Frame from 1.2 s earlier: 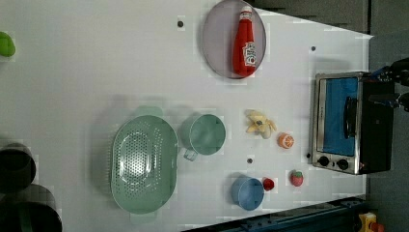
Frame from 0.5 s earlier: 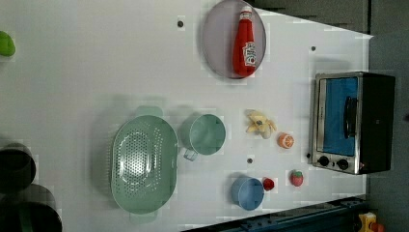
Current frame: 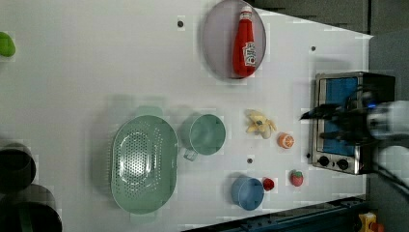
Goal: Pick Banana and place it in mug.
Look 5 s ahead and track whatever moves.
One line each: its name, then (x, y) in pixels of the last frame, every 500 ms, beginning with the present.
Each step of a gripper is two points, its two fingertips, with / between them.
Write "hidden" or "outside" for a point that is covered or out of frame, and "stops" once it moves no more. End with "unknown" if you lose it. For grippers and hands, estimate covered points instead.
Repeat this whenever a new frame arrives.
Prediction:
peeled toy banana: (261, 124) (261, 124) (261, 124) (260, 123) (274, 127) (318, 126) (304, 127) (239, 140) (212, 138) (206, 135) (203, 135)
black robot gripper: (300, 118)/(320, 136) (268, 122)/(288, 133) (252, 116)/(270, 125) (254, 117)/(261, 119) (272, 122)/(277, 124) (317, 121)/(322, 123) (303, 122)/(308, 124) (237, 134)/(243, 137) (212, 129)/(228, 143) (229, 124)/(251, 145) (291, 114)/(311, 141)

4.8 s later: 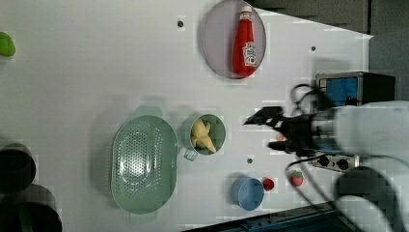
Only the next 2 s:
black robot gripper: (243, 123)/(268, 145) (360, 101)/(373, 136) (399, 117)/(407, 149) (376, 121)/(394, 149) (376, 120)/(390, 148)

